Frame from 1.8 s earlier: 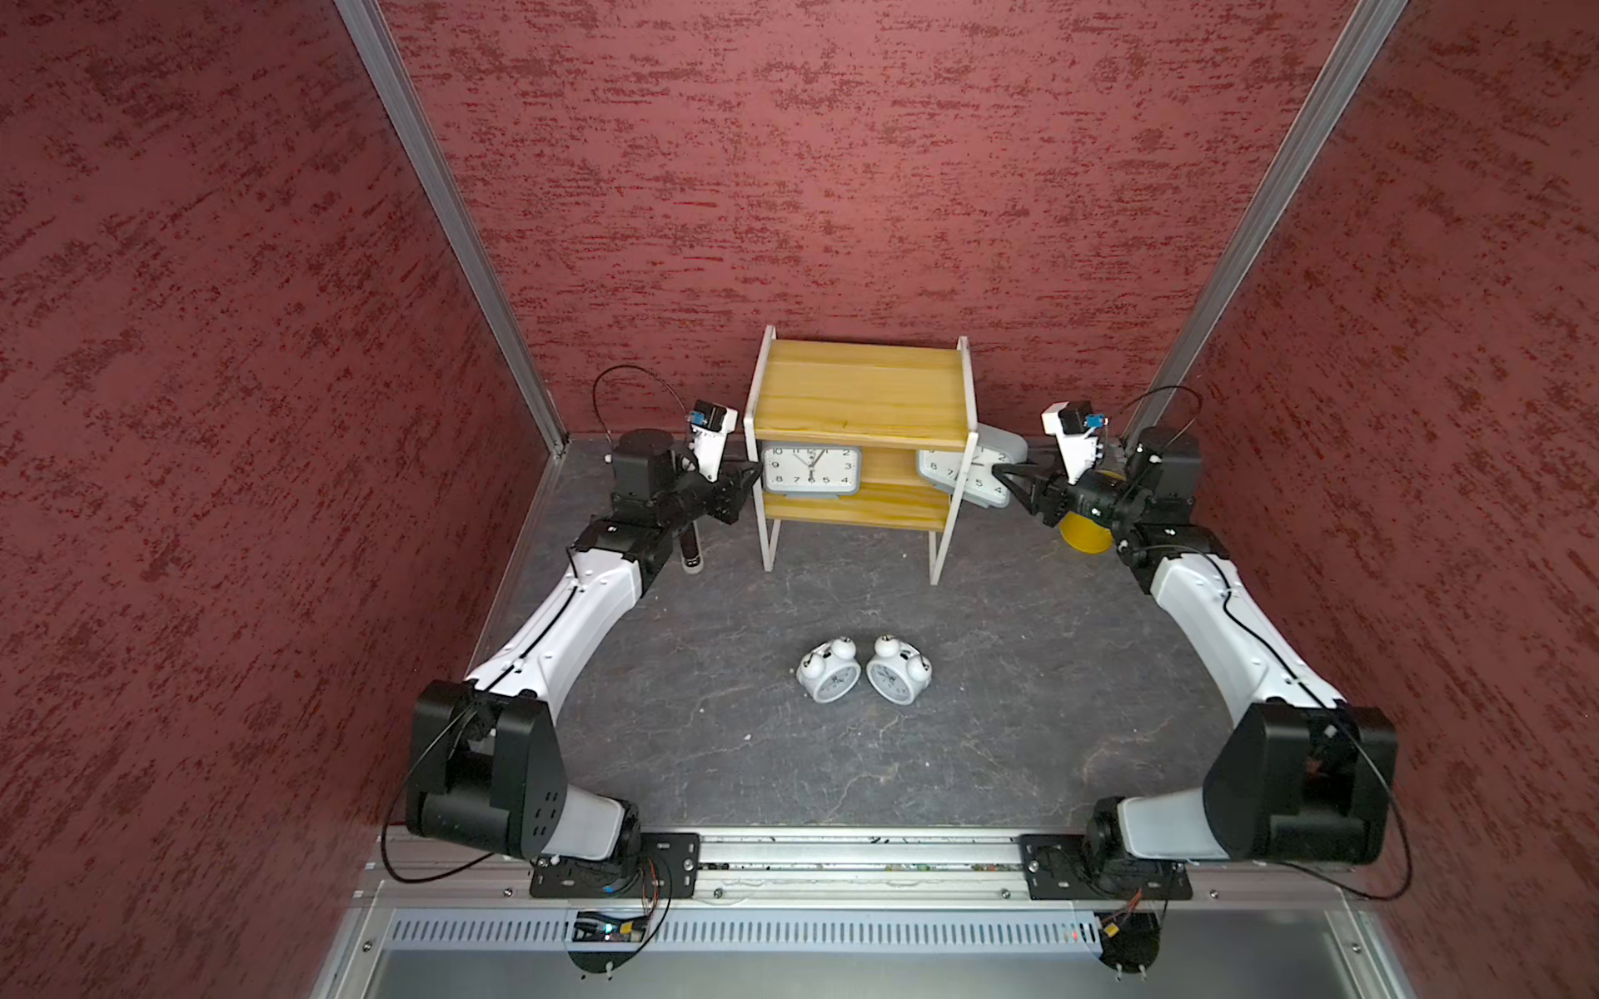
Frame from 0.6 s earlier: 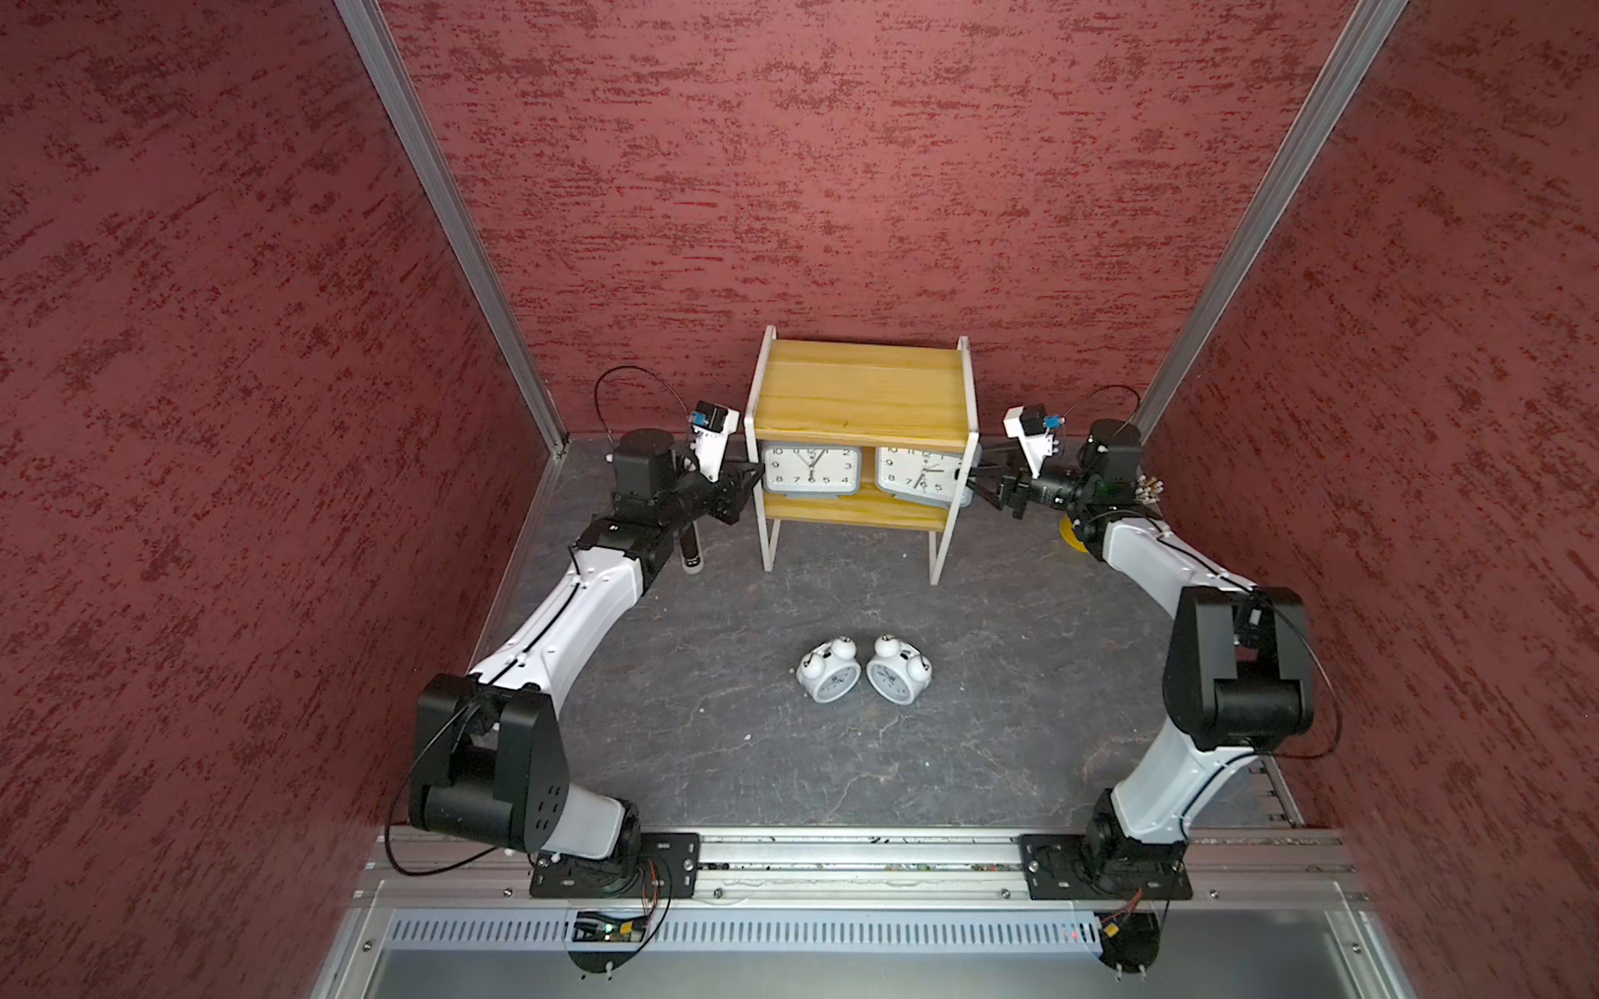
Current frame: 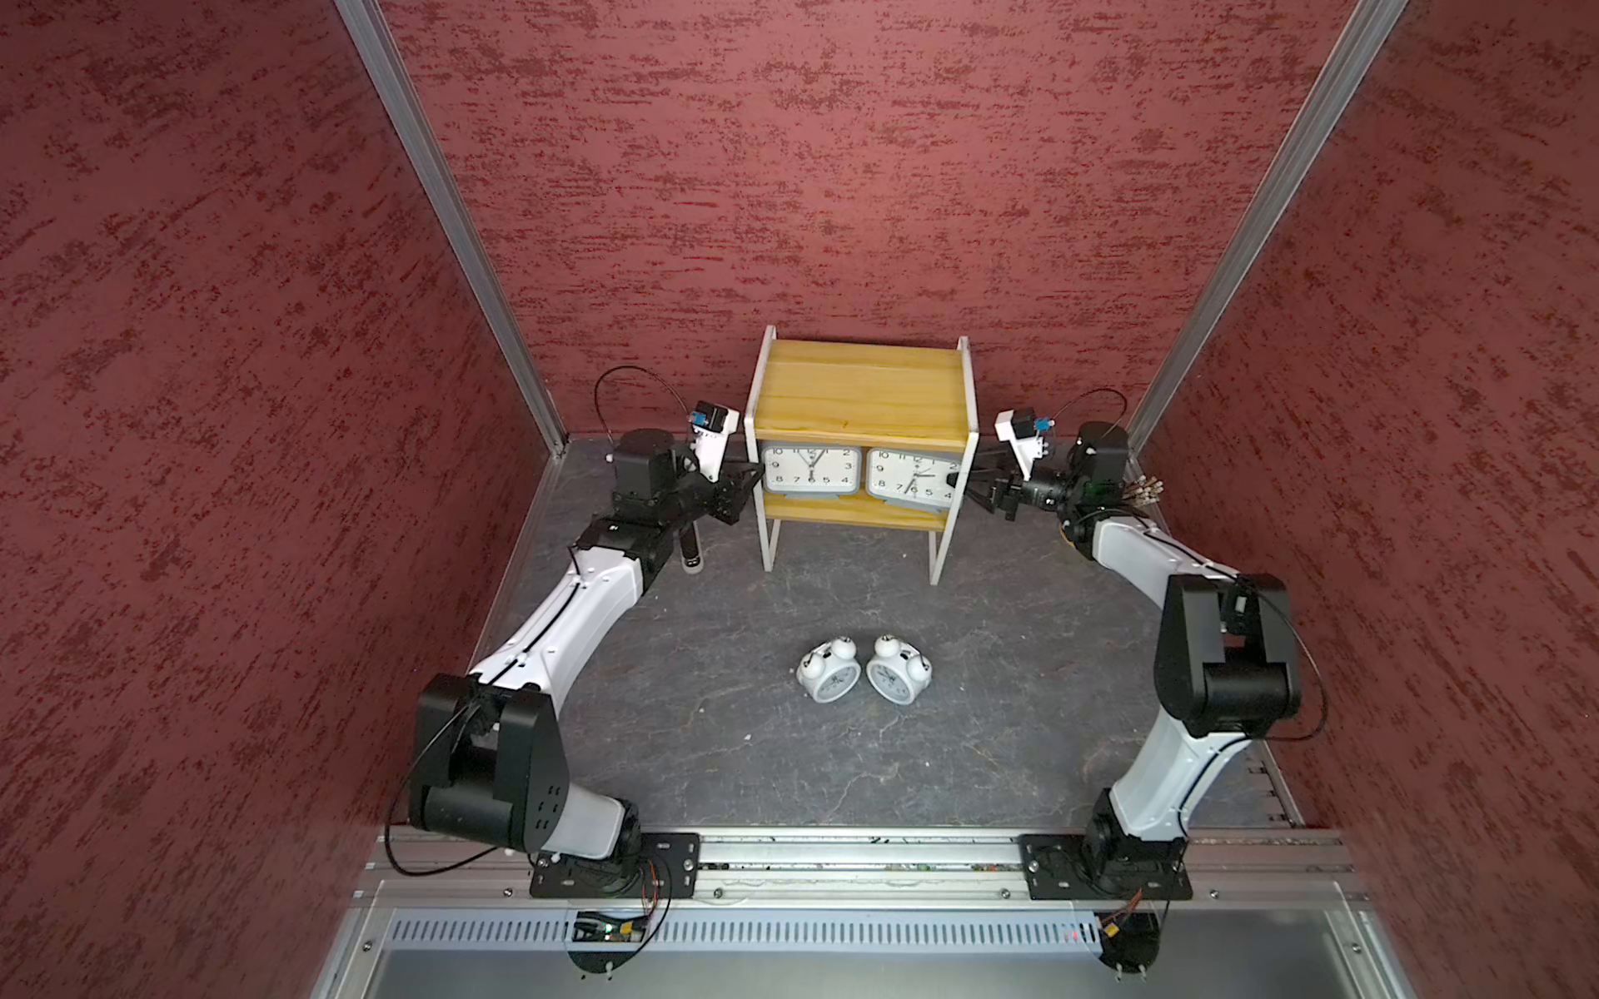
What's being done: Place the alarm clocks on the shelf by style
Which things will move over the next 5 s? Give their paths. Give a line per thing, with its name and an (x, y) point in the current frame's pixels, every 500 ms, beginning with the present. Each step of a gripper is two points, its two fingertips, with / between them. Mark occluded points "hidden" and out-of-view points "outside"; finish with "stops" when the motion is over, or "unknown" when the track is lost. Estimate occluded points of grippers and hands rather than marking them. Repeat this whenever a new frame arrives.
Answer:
robot's left gripper: (748, 461)/(762, 467) (748, 461)/(762, 468) (748, 462)/(762, 469) (749, 464)/(762, 470) (750, 465)/(764, 471) (755, 469)/(769, 475) (760, 471)/(773, 477) (765, 474)/(778, 481) (758, 485)/(779, 497) (768, 559)/(799, 578) (823, 633)/(837, 646)
robot's right gripper: (951, 475)/(957, 459) (948, 474)/(954, 458) (946, 481)/(962, 447) (968, 480)/(993, 450) (966, 487)/(974, 477) (957, 485)/(963, 479) (955, 484)/(961, 478) (958, 494)/(981, 472) (978, 526)/(1011, 505) (992, 565)/(1027, 551) (988, 578)/(1023, 567)

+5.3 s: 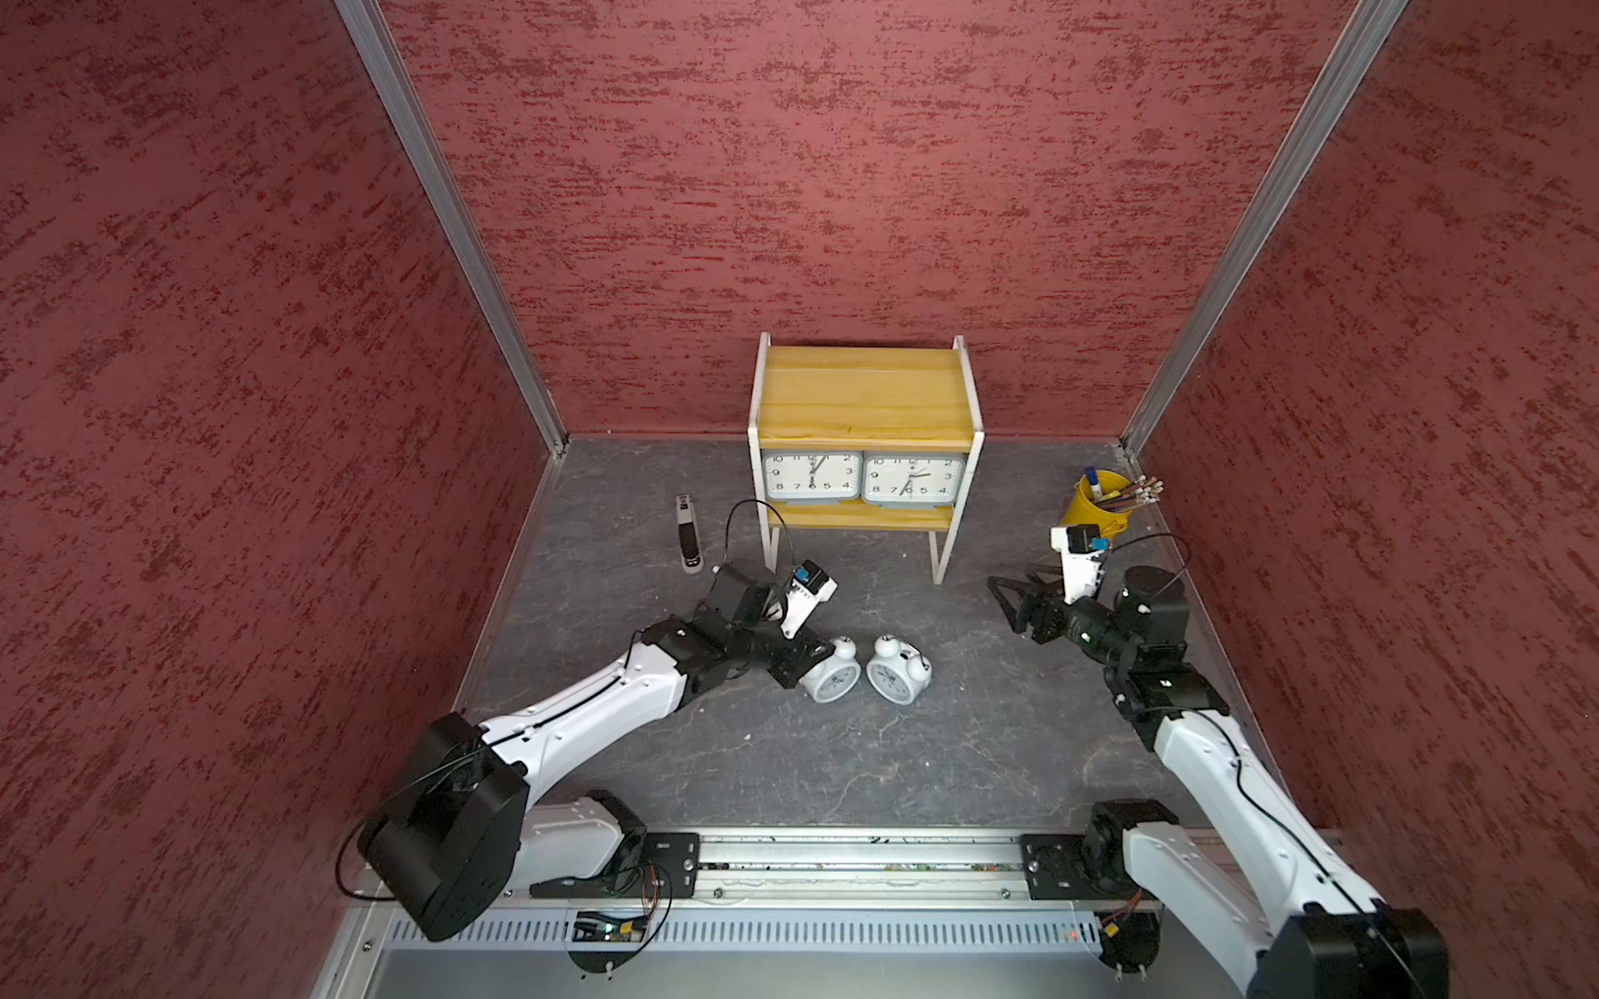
white twin-bell alarm clock: (830, 669) (827, 669) (832, 658) (862, 610) (863, 608) (862, 609) (863, 591) (863, 588) (862, 596) (862, 597) (838, 540)
robot's left gripper: (825, 643)/(833, 651) (819, 652)/(820, 653) (822, 643)/(823, 644) (855, 580)/(855, 581) (858, 590)/(858, 590) (852, 567)/(858, 582) (794, 534)/(823, 578) (825, 557)/(840, 614) (838, 574)/(843, 617) (839, 583)/(842, 611) (812, 543)/(822, 566)
robot's right gripper: (988, 580)/(1023, 569) (985, 584)/(1019, 573) (946, 599)/(971, 577) (877, 586)/(883, 564) (867, 588)/(868, 576) (867, 582)/(867, 581) (878, 554)/(878, 552) (875, 550)/(875, 549) (875, 556)/(875, 555) (875, 557)/(873, 548) (911, 530)/(929, 499)

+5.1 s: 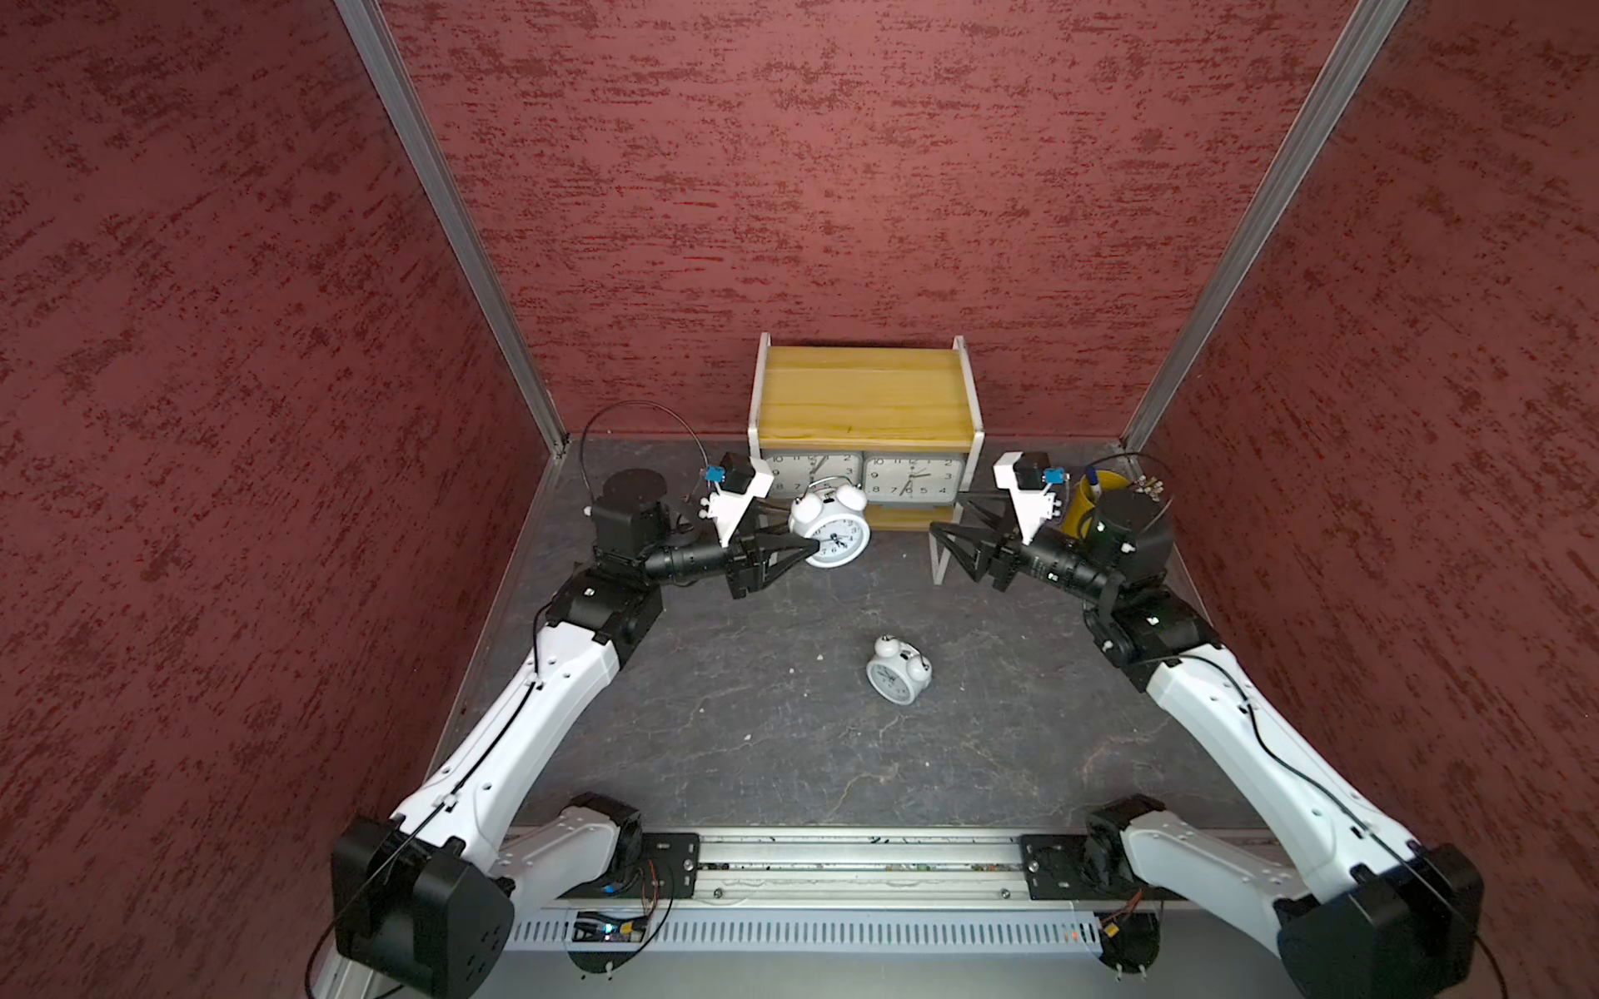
white twin-bell alarm clock: (832, 524) (815, 441) (810, 398) stops
robot's left gripper: (805, 520)/(816, 543) (788, 436)/(804, 458) (784, 394)/(801, 411) (791, 391)/(807, 406) (796, 390)/(811, 405) (796, 387)/(811, 402) (788, 377)/(816, 405) (776, 378)/(807, 408) (775, 380)/(799, 401) (782, 383)/(804, 403) (757, 375)/(805, 415)
robot's right gripper: (933, 524)/(958, 497) (963, 503)/(997, 491) (959, 485)/(977, 479) (960, 481)/(968, 478) (956, 479)/(966, 475) (955, 480)/(961, 478) (955, 480)/(961, 478) (955, 480)/(961, 478) (955, 481)/(961, 478) (955, 481)/(962, 478) (953, 488)/(990, 474)

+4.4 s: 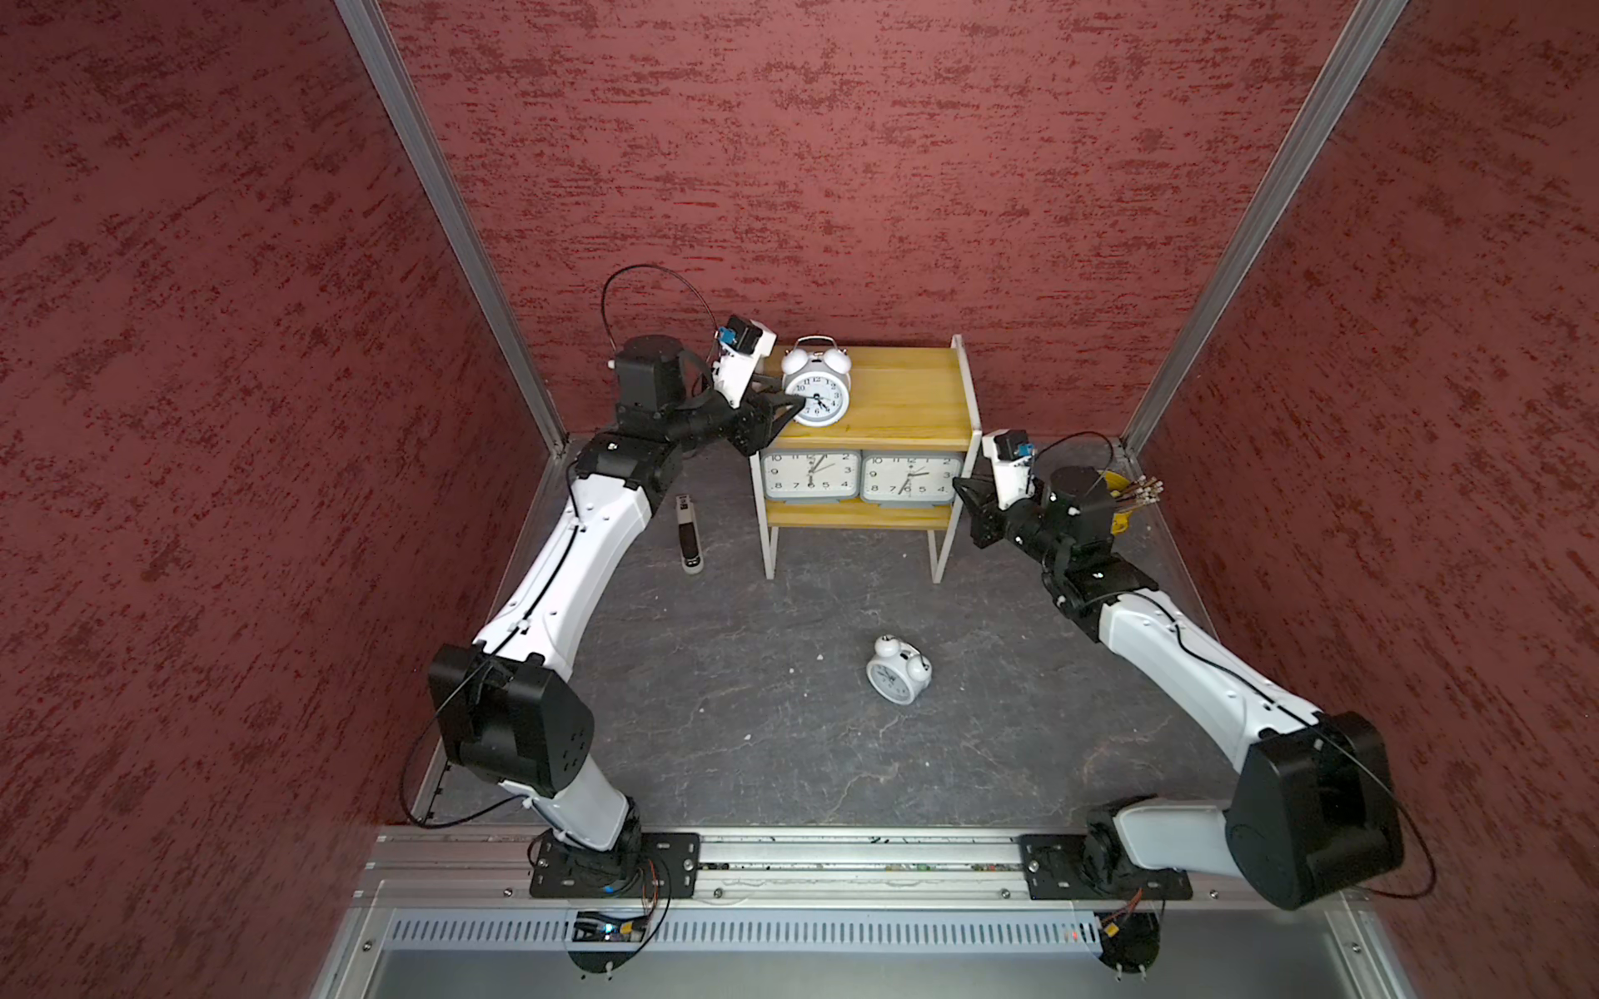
white twin-bell alarm clock: (897, 669) (897, 669) (897, 669) (897, 669) (897, 669) (898, 668) (899, 667) (903, 652) (872, 633) (862, 638) (862, 644)
robot's left gripper: (782, 384)/(803, 401) (762, 376)/(809, 416) (738, 395)/(790, 436) (736, 505)/(784, 536) (754, 533)/(798, 567) (768, 555)/(809, 589) (770, 555)/(811, 589) (788, 559)/(827, 597) (856, 567)/(865, 601) (867, 589)/(868, 614) (865, 605)/(865, 613)
robot's right gripper: (955, 480)/(961, 478) (951, 485)/(985, 471) (959, 518)/(995, 501) (932, 589)/(959, 569) (908, 643)/(927, 627) (905, 654)/(921, 642) (909, 659)/(915, 654) (915, 652)/(915, 651) (885, 622)/(885, 621) stops

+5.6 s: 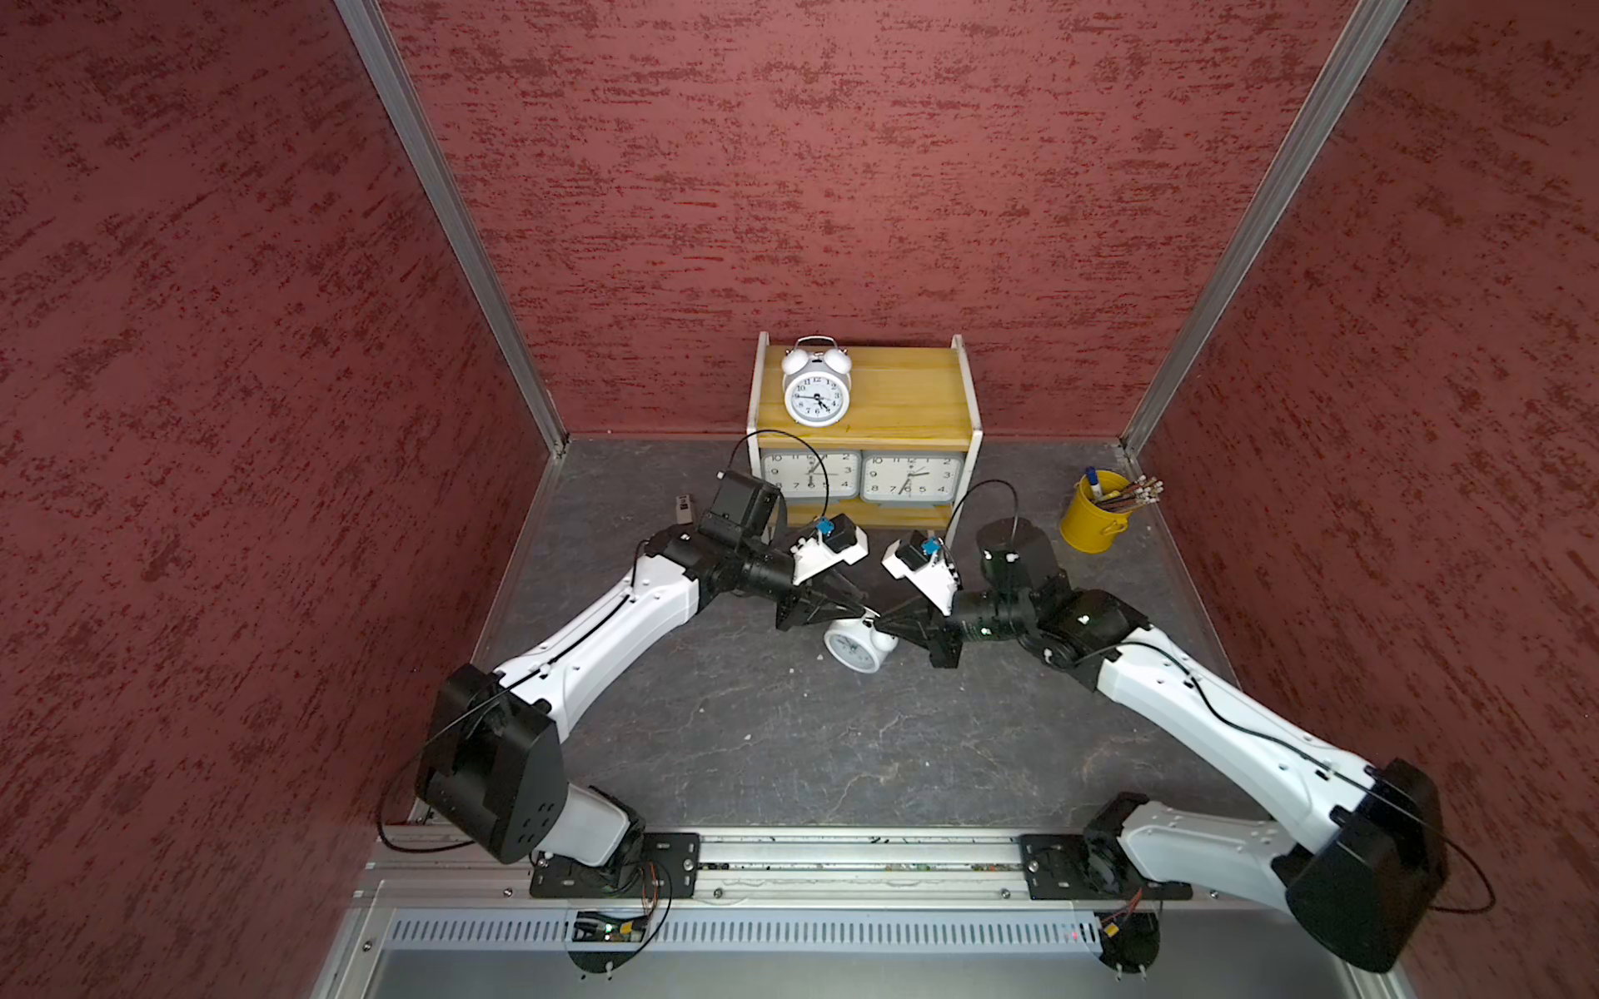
white twin-bell alarm clock: (862, 642) (862, 617) (862, 593) (864, 603) (867, 604) (873, 586) (901, 501) (927, 391) (910, 368) (901, 375) (900, 379)
robot's left gripper: (862, 598)/(863, 613) (857, 586)/(857, 587) (847, 558)/(847, 559) (848, 568)/(848, 568) (849, 572)/(849, 573) (838, 523)/(848, 570) (743, 459)/(784, 495) (729, 449)/(769, 470) (749, 454)/(767, 464) stops
robot's right gripper: (875, 625)/(876, 623) (871, 620)/(889, 584) (882, 619)/(906, 575) (876, 636)/(888, 591) (876, 631)/(881, 603) (881, 617)/(889, 591) (916, 525)/(930, 498) (933, 407)/(953, 388) (913, 387)/(934, 374) (907, 395)/(927, 382) (904, 400)/(924, 386)

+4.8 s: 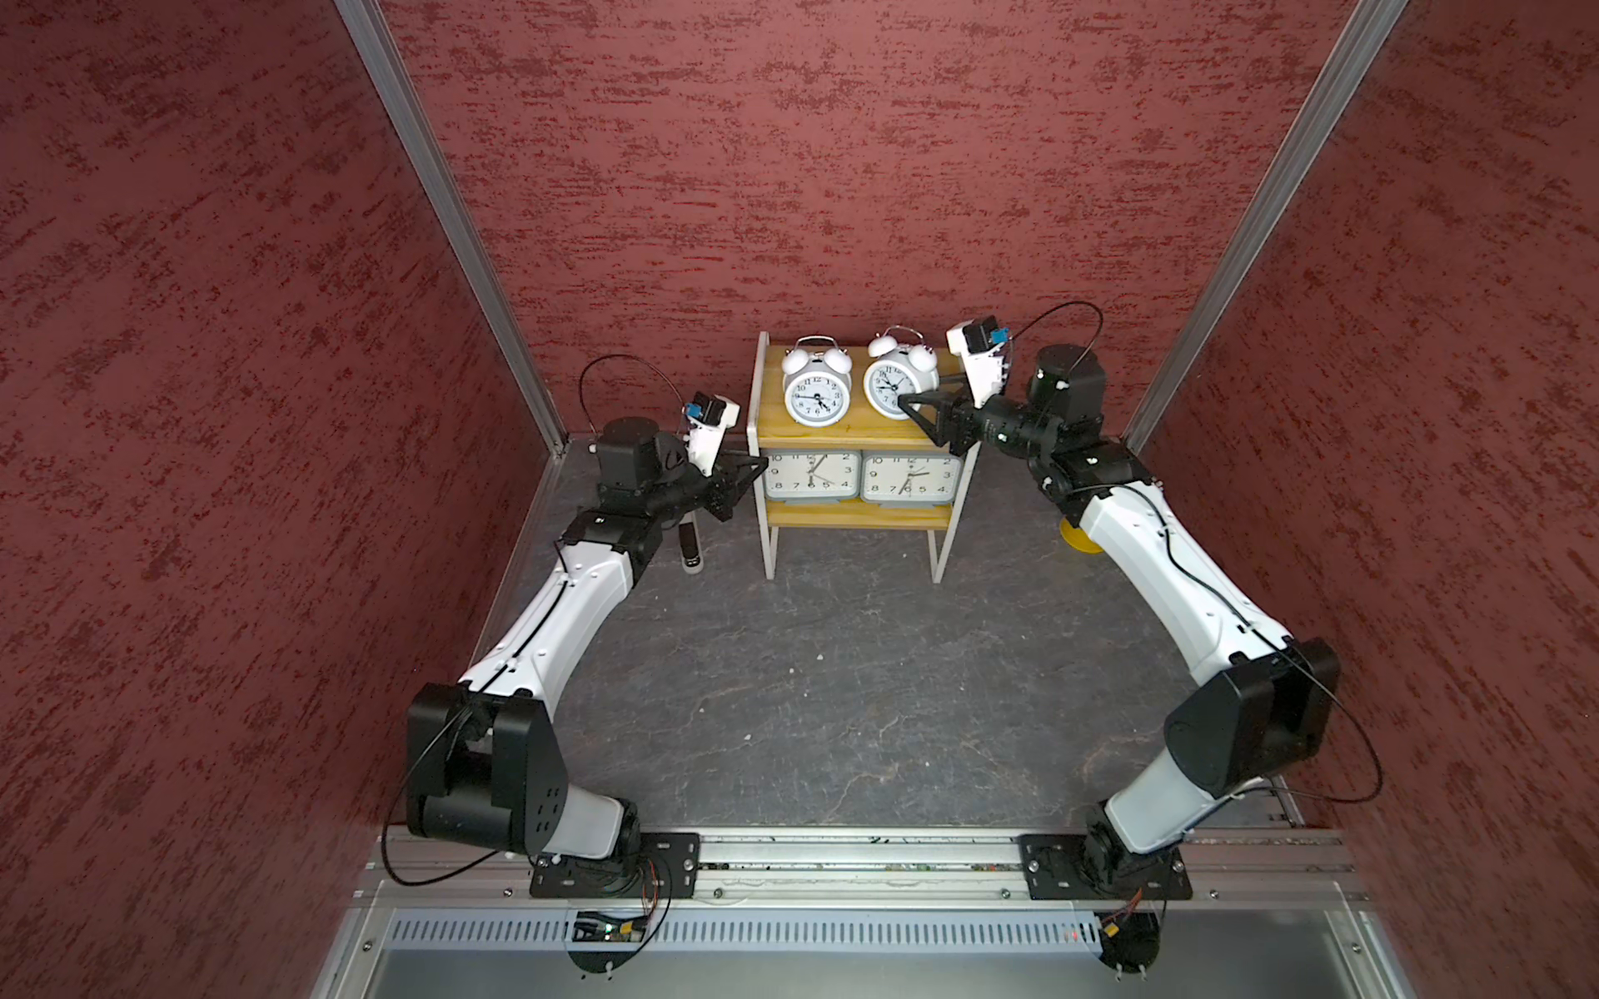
robot's left gripper: (760, 457)/(767, 462) (760, 457)/(766, 461) (760, 457)/(766, 461) (760, 457)/(766, 461) (760, 457)/(767, 461) (760, 457)/(766, 461) (760, 457)/(767, 462) (758, 456)/(769, 463) (736, 438)/(778, 468) (685, 461)/(743, 478) (641, 532)/(702, 531)
robot's right gripper: (907, 397)/(926, 383) (903, 404)/(925, 391) (902, 407)/(929, 391) (900, 408)/(939, 386) (911, 405)/(953, 381) (921, 403)/(967, 376) (925, 401)/(973, 375) (923, 402)/(974, 374) (935, 400)/(996, 367) (1000, 445)/(1073, 430) (1040, 541)/(1108, 549)

